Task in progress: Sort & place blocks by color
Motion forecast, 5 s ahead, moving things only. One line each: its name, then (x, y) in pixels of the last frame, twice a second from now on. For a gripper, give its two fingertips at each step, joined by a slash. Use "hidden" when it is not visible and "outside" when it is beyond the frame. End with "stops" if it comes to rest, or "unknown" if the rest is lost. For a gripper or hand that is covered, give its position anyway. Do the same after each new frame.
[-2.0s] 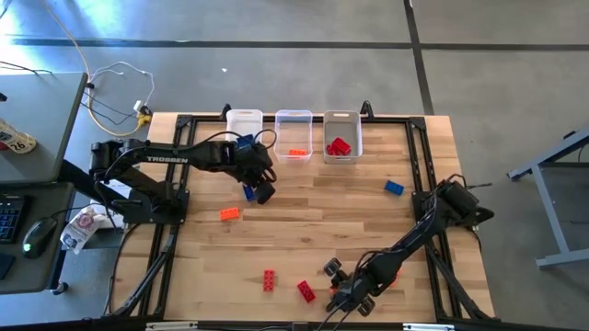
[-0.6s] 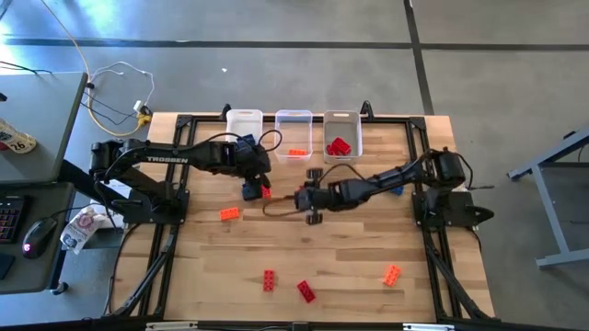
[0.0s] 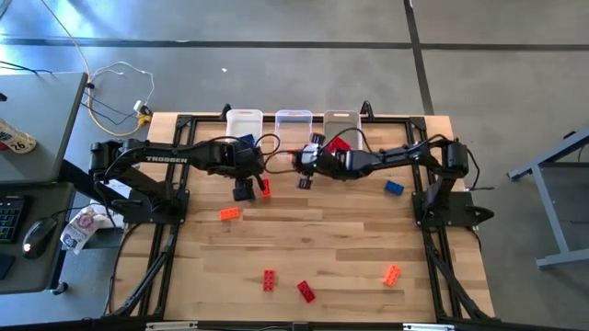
orange block: hidden (297, 137) (299, 140) (301, 144) (301, 146) (297, 153) stops
robot's left gripper: (249, 168)/(251, 180) (251, 170)/(253, 182) (252, 180)/(253, 191) (254, 179)/(252, 191) (256, 180)/(250, 190) (254, 181)/(246, 191) (254, 184)/(245, 192) (253, 185)/(245, 191) (253, 187)/(244, 193) (250, 190)/(248, 193) (252, 173)/(251, 177)
robot's right gripper: (294, 160)/(296, 153) (294, 135)/(298, 130) (295, 140)/(299, 136) (297, 147)/(301, 143) (297, 149)/(301, 144) (294, 150)/(302, 142) (294, 145)/(302, 137) (296, 148)/(303, 139) (296, 148)/(303, 140) (298, 150)/(306, 141) (298, 175)/(304, 164)

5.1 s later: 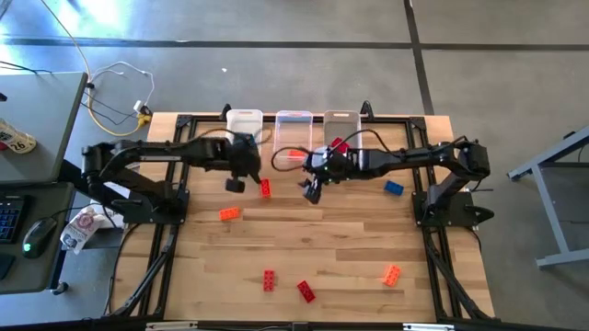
blue block: hidden (249, 146) (249, 143) (248, 141) hidden hidden hidden (238, 137) stops
robot's left gripper: (251, 162)/(251, 166) (240, 134)/(241, 138) (236, 133)/(238, 136) (238, 136)/(241, 141) (236, 130)/(241, 138) (241, 146)/(246, 155) (244, 167)/(248, 177) (245, 171)/(249, 181) (245, 168)/(249, 178) stops
robot's right gripper: (298, 183)/(303, 172) (298, 206)/(301, 193) (298, 213)/(302, 200) (302, 231)/(306, 218) (298, 247)/(301, 233) (294, 254)/(296, 239) (298, 252)/(300, 236) (302, 267)/(306, 252) (306, 278)/(310, 263) (304, 275)/(309, 260) (305, 286)/(312, 272)

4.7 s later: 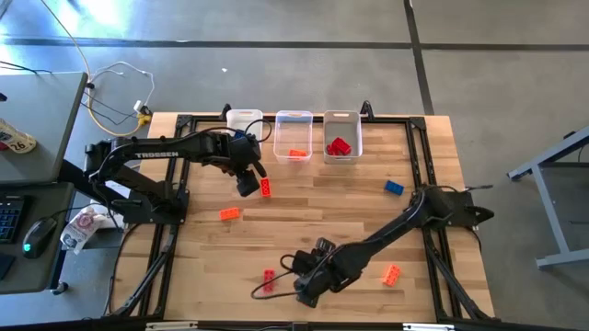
red block: hidden hidden (306, 291) (306, 291) hidden hidden hidden hidden hidden hidden (345, 123)
robot's left gripper: (248, 167)/(252, 177) (247, 167)/(252, 176) (247, 166)/(253, 176) (247, 165)/(252, 174) (246, 164)/(252, 173) (246, 166)/(250, 176) (244, 168)/(246, 178) (238, 179)/(239, 190) (227, 190)/(228, 201) (227, 196)/(227, 207) (226, 202)/(226, 213)
robot's right gripper: (303, 279)/(309, 265) (307, 286)/(315, 273) (302, 293)/(310, 279) (301, 295)/(309, 282) (301, 290)/(309, 278) (302, 280)/(305, 274) (303, 248)/(307, 242) (308, 210)/(311, 205) (308, 181)/(311, 175) (314, 153)/(317, 147) (330, 133)/(333, 128)

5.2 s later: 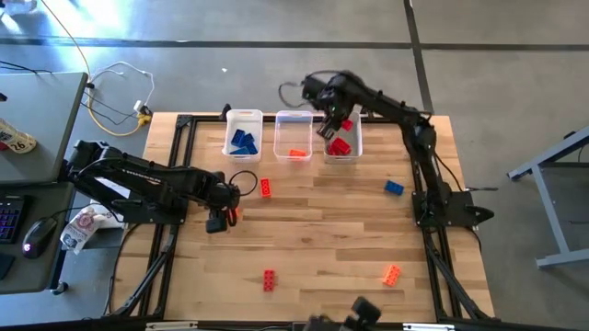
red block: (345, 123) (345, 122) (343, 128) (341, 133) (340, 138) (340, 138) (340, 138) hidden hidden hidden hidden
orange block: (229, 213) (229, 213) (229, 213) (229, 213) (229, 213) (229, 213) (230, 213) (230, 213) hidden (262, 178) (266, 167)
robot's left gripper: (226, 202)/(226, 213) (225, 201)/(227, 215) (225, 204)/(225, 220) (228, 208)/(228, 223) (230, 207)/(230, 222) (230, 204)/(231, 219) (229, 206)/(229, 218) (231, 209)/(231, 215) (243, 202)/(244, 208) (260, 183)/(261, 189) (265, 173)/(266, 179)
robot's right gripper: (336, 125)/(340, 121) (338, 126)/(341, 122) (333, 138)/(339, 133) (335, 141)/(340, 135) (335, 131)/(341, 124) (330, 134)/(336, 127) (327, 143)/(332, 135) (322, 159)/(325, 149) (322, 157)/(325, 146) (322, 158)/(325, 147) (339, 162)/(342, 152)

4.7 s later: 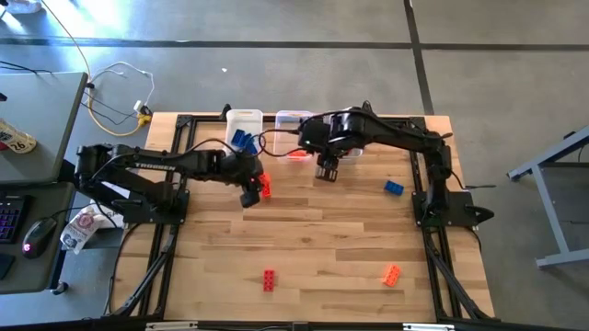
orange block: (262, 178) (268, 160) (274, 141) (282, 128) (288, 128) (289, 131) (290, 135) (289, 136) (291, 131) stops
robot's left gripper: (262, 178)/(263, 184) (270, 165)/(272, 171) (276, 140)/(279, 146) (282, 127)/(285, 133) (289, 127)/(291, 133) (290, 133)/(293, 140) (289, 136)/(292, 142) (289, 135)/(292, 144) (289, 129)/(293, 139) stops
robot's right gripper: (324, 159)/(327, 148) (346, 163)/(350, 153) (356, 165)/(362, 158) (362, 161)/(368, 154) (373, 166)/(380, 157) (380, 175)/(387, 166) (387, 186)/(393, 177) (389, 191)/(396, 181) stops

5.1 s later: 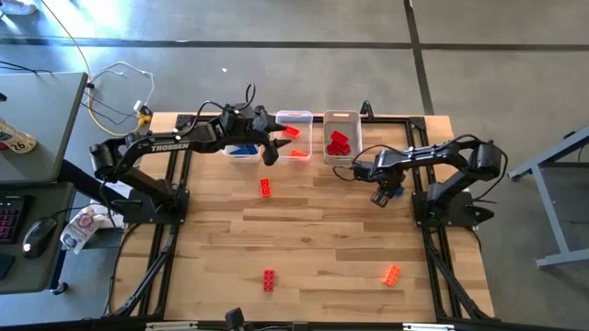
blue block: (394, 188) (386, 188) hidden hidden hidden (322, 174) (314, 173) (312, 167) (311, 164) stops
robot's left gripper: (287, 129)/(290, 140) (285, 132)/(289, 143) (284, 132)/(288, 143) (284, 131)/(287, 142) (293, 150)/(293, 163) (297, 163)/(296, 176) (303, 168)/(302, 181) (306, 162)/(306, 175) (307, 160)/(308, 173) stops
robot's right gripper: (391, 192)/(395, 186) (382, 190)/(385, 185) (372, 186)/(376, 182) (353, 182)/(356, 178) (333, 179)/(336, 174) (320, 179)/(322, 173) (312, 177)/(313, 171) (310, 172)/(312, 165) (310, 166)/(311, 160) stops

